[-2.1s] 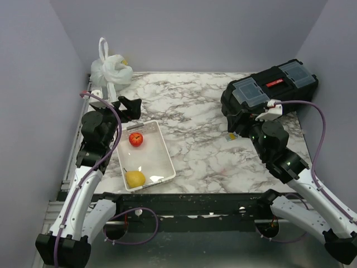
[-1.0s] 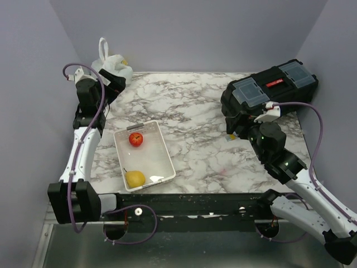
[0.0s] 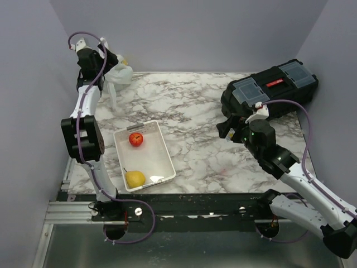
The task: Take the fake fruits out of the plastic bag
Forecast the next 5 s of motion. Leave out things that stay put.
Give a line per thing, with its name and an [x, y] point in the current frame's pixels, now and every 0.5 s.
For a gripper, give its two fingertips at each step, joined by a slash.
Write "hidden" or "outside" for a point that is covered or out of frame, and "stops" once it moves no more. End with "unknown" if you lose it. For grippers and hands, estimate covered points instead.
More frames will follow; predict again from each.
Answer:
white plastic bag with lemon print: [112, 73] [112, 73] [112, 73] [112, 73] [113, 73] [114, 73] [140, 84] [165, 106] [189, 138] [194, 147] [191, 148]
robot's left gripper: [101, 66]/[114, 56] [109, 65]/[120, 57] [123, 64]/[123, 64] [128, 68]/[135, 64] [104, 72]/[117, 60] [112, 69]/[113, 69] [137, 79]/[137, 79] [170, 110]/[170, 110] [188, 144]/[188, 144] [178, 132]/[189, 136] [164, 120]/[177, 125]
robot's right gripper: [218, 124]/[236, 127] [215, 121]/[234, 123] [215, 122]/[234, 124] [217, 121]/[236, 124] [220, 122]/[239, 125] [220, 120]/[239, 123] [219, 121]/[238, 124] [217, 132]/[236, 133] [214, 139]/[232, 140] [202, 145]/[217, 143] [178, 148]/[196, 146]

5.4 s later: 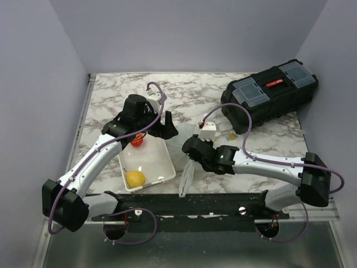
white plastic bag with lemon print: [188, 150] [190, 152] [191, 151] [195, 149] [197, 147] [195, 147] [194, 146] [194, 145] [195, 144] [198, 144] [199, 145]
robot's left gripper: [166, 128]/[178, 133] [181, 144]/[191, 151] [187, 150]/[188, 151] [185, 143]/[185, 143] [182, 138]/[182, 138] [183, 139]/[183, 139] [183, 139]/[183, 139] [183, 139]/[183, 139] [183, 139]/[183, 139] [182, 137]/[182, 137] [178, 131]/[187, 137]
robot's right gripper: [193, 149]/[197, 149] [197, 150]/[198, 150] [195, 151]/[197, 151] [209, 149]/[209, 149] [219, 148]/[223, 148] [190, 146]/[199, 142] [190, 148]/[200, 144] [194, 147]/[202, 144] [203, 144]/[206, 143] [222, 140]/[222, 140] [222, 142]/[222, 142]

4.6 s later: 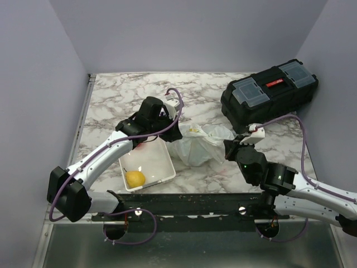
robot's left gripper: [182, 137]/[182, 137] [182, 123]/[192, 131] [192, 129]/[201, 139] [192, 132]/[199, 139] [194, 137]/[194, 137] [189, 131]/[189, 131] [191, 133]/[191, 133] [191, 134]/[191, 134] [188, 131]/[188, 131] [189, 131]/[189, 131] [193, 129]/[202, 144]
robot's right gripper: [225, 140]/[225, 140] [222, 143]/[222, 143] [221, 143]/[221, 143] [214, 147]/[214, 147] [214, 147]/[214, 147] [231, 147]/[231, 147] [212, 140]/[224, 138] [196, 145]/[209, 140] [223, 141]/[228, 141] [237, 143]/[237, 143] [231, 146]/[231, 146]

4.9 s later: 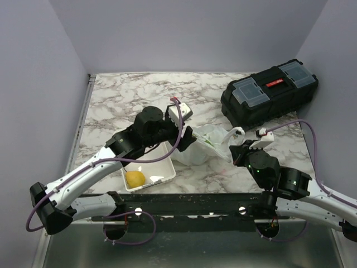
white plastic bag with lemon print: [202, 145] [204, 144] [204, 144] [203, 143] [199, 139] [201, 131] [196, 134] [195, 139] [195, 141] stops
robot's left gripper: [186, 126]/[197, 138] [218, 146]/[221, 167] [229, 156]/[229, 157] [199, 129]/[199, 129] [166, 94]/[166, 94] [188, 68]/[188, 68] [186, 98]/[186, 98] [166, 107]/[175, 112] [159, 122]/[177, 126] [136, 120]/[156, 123] [171, 126]/[185, 131]
robot's right gripper: [231, 146]/[231, 146] [235, 144]/[235, 144] [233, 145]/[233, 145] [231, 146]/[231, 146] [242, 143]/[242, 143] [253, 142]/[253, 142] [215, 151]/[231, 147] [209, 147]/[227, 141] [208, 148]/[224, 142] [212, 147]/[226, 143] [213, 146]/[223, 143]

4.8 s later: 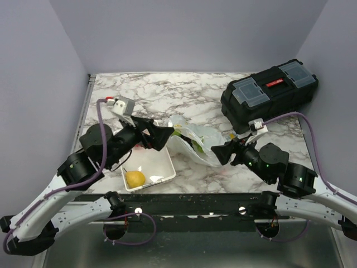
white plastic bag with lemon print: [195, 141] [197, 141] [205, 127] [197, 137] [189, 150] [190, 151] [190, 152] [187, 152] [187, 149] [187, 145] [187, 143]
robot's left gripper: [156, 121]/[174, 129] [171, 124]/[171, 124] [197, 78]/[197, 78] [189, 100]/[189, 100] [164, 123]/[164, 123] [160, 131]/[160, 131] [158, 133]/[158, 133] [158, 134]/[158, 134] [164, 113]/[164, 113] [154, 106]/[158, 107] [139, 120]/[155, 124]
robot's right gripper: [212, 147]/[224, 142] [221, 145]/[223, 145] [252, 131]/[252, 131] [204, 154]/[204, 154] [198, 166]/[210, 156] [186, 145]/[203, 132] [174, 151]/[187, 140] [189, 139]/[189, 139] [208, 113]/[208, 113] [201, 112]/[201, 111] [183, 131]/[203, 125]

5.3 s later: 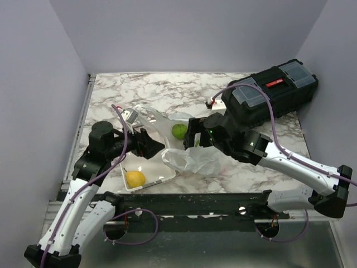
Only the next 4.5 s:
white plastic bag with lemon print: [186, 144] [189, 144] [192, 148] [193, 150] [194, 149] [195, 144] [196, 133] [191, 137] [188, 135] [189, 136]
dark grape bunch: [187, 145] [188, 146] [189, 148] [190, 152] [191, 153] [191, 152] hidden hidden hidden hidden
green grape bunch: [199, 145] [199, 146] [201, 151] [201, 156] [201, 158] [201, 158] hidden hidden hidden hidden
robot's left gripper: [153, 139]/[165, 145] [186, 155]/[190, 166] [190, 164]/[196, 177] [187, 156]/[194, 167] [183, 152]/[195, 161] [179, 128]/[193, 129] [178, 107]/[192, 107] [173, 138]/[184, 140] [169, 140]/[177, 149] [170, 149]/[177, 154]
robot's right gripper: [185, 135]/[206, 132] [191, 140]/[212, 143] [210, 155]/[212, 155] [203, 159]/[203, 159] [203, 159]/[204, 159] [198, 169]/[214, 168] [190, 157]/[208, 154] [189, 149]/[208, 144] [189, 150]/[207, 145] [172, 157]/[181, 150]

